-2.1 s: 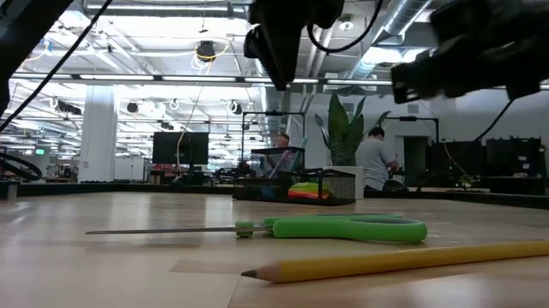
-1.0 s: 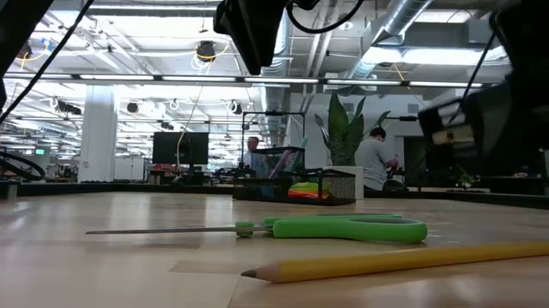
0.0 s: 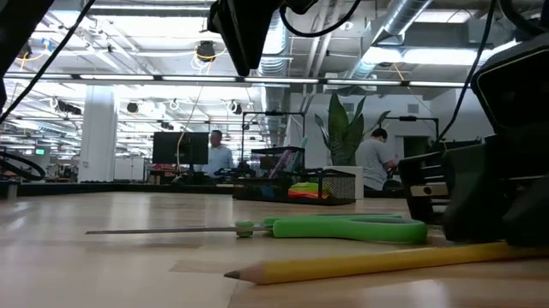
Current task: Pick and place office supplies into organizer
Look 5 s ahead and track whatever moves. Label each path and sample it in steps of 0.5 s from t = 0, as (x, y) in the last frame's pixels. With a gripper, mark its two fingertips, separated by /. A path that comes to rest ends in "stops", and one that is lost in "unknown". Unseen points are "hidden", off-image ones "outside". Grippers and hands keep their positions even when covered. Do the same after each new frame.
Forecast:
yellow pencil: (395, 260) (393, 261) (376, 248) (349, 225) (326, 132) (325, 71) (325, 98) (313, 120) (300, 142) (293, 155) (293, 155)
green-handled scissors: (279, 228) (279, 228) (278, 228) (277, 228) (268, 228) (259, 228) stops
robot's left gripper: (242, 75)/(249, 67) (244, 78)/(251, 71) (243, 76)/(250, 69) (243, 75)/(250, 68) (254, 33)/(263, 23) outside (233, 4)/(240, 5) (230, 12)/(236, 14) stops
robot's right gripper: outside/(493, 304) outside outside outside (345, 128)/(344, 129) (332, 69)/(332, 69) (317, 111)/(317, 112) (300, 132)/(301, 132) (291, 135)/(296, 137) (341, 37)/(341, 42) outside

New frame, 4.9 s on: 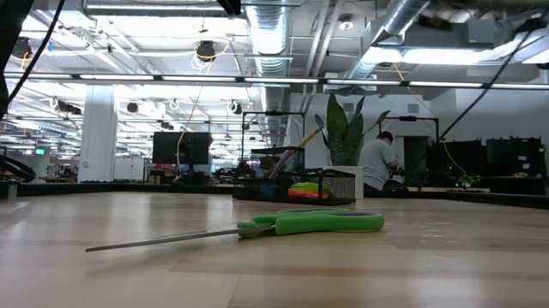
robot's left gripper: (232, 15)/(238, 16) (232, 16)/(239, 15) (231, 16)/(239, 15) (231, 16)/(239, 15) (232, 16)/(239, 15) (233, 16)/(241, 15) (236, 8)/(244, 5) stops
robot's right gripper: outside/(472, 0) outside outside outside outside (400, 150)/(400, 150) (481, 126)/(481, 126) (500, 165)/(499, 166) (514, 192)/(488, 196) (490, 242)/(471, 238) (484, 245)/(466, 242)

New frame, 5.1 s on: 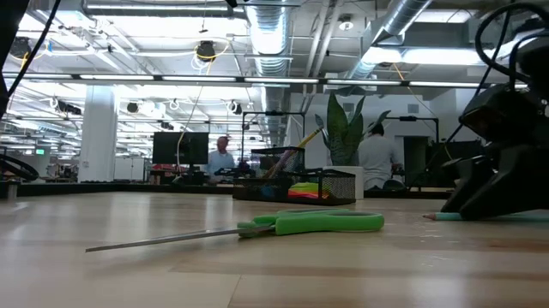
teal pencil: (499, 217) (499, 217) (487, 217) (483, 217) (479, 217) (477, 217) (479, 217) (517, 219) (525, 219) (534, 219) (534, 219)
robot's right gripper: (478, 245)/(460, 243) (459, 246)/(447, 244) (441, 247)/(436, 247) (411, 227)/(403, 228) (392, 246)/(388, 246) (426, 251)/(419, 252) (432, 253)/(425, 253) (459, 247)/(459, 247) (440, 223)/(440, 223) outside outside

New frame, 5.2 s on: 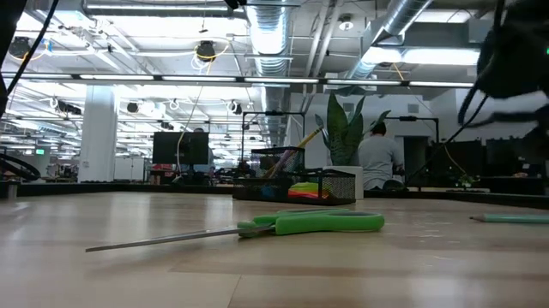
teal pencil: (534, 219) (499, 218) (465, 217) stops
robot's left gripper: (236, 10)/(243, 6) (237, 10)/(243, 6) (237, 9)/(243, 5) (237, 9)/(243, 4) (237, 9)/(243, 4) (277, 24)/(287, 10) (318, 118)/(330, 103) (372, 175)/(388, 163) (401, 185)/(418, 178) (390, 196)/(406, 190) (391, 195)/(407, 190)
robot's right gripper: outside outside outside outside outside outside outside (547, 244)/(537, 242) outside outside outside

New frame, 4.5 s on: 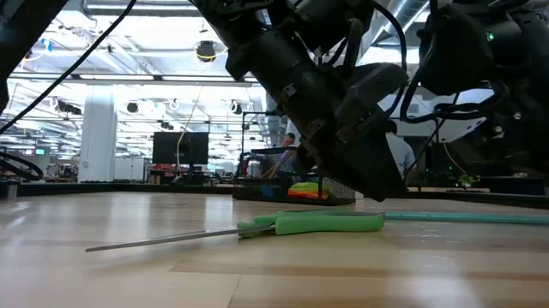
teal pencil: (461, 217) (461, 217) (461, 217) (462, 217) (464, 218) (470, 219) stops
robot's left gripper: (390, 196)/(406, 190) (391, 195)/(407, 190) (390, 225)/(405, 225) (387, 253)/(389, 254) (399, 250)/(399, 250) (411, 245)/(411, 245) (425, 227)/(425, 227) (425, 209)/(425, 209) (425, 206)/(425, 206) (432, 192)/(450, 188) (429, 273)/(450, 281)
robot's right gripper: outside outside outside outside outside outside outside outside (541, 199)/(541, 199) outside outside

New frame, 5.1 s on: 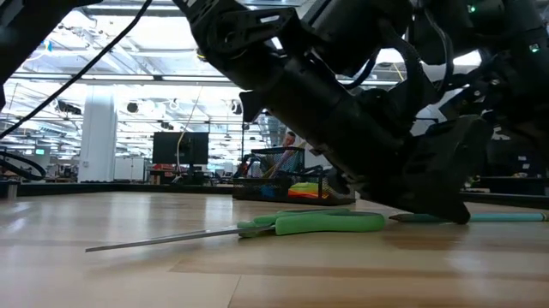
teal pencil: (472, 217) (471, 217) (470, 217) (472, 217) (470, 217) (468, 216) (462, 210) (445, 195) (442, 192) hidden hidden
robot's left gripper: (432, 272)/(451, 281) (432, 275)/(449, 281) (432, 275)/(448, 281) (432, 273)/(449, 278) (432, 272)/(449, 277) (435, 263)/(452, 268) (437, 260)/(455, 266) (434, 261)/(455, 268) (444, 233)/(446, 234) (343, 144)/(343, 144) (267, 98)/(267, 98)
robot's right gripper: outside (539, 210)/(536, 210) outside/(547, 228) outside outside outside outside (538, 190)/(538, 190) (533, 180)/(532, 180) (514, 119)/(511, 122) (453, 113)/(452, 117)

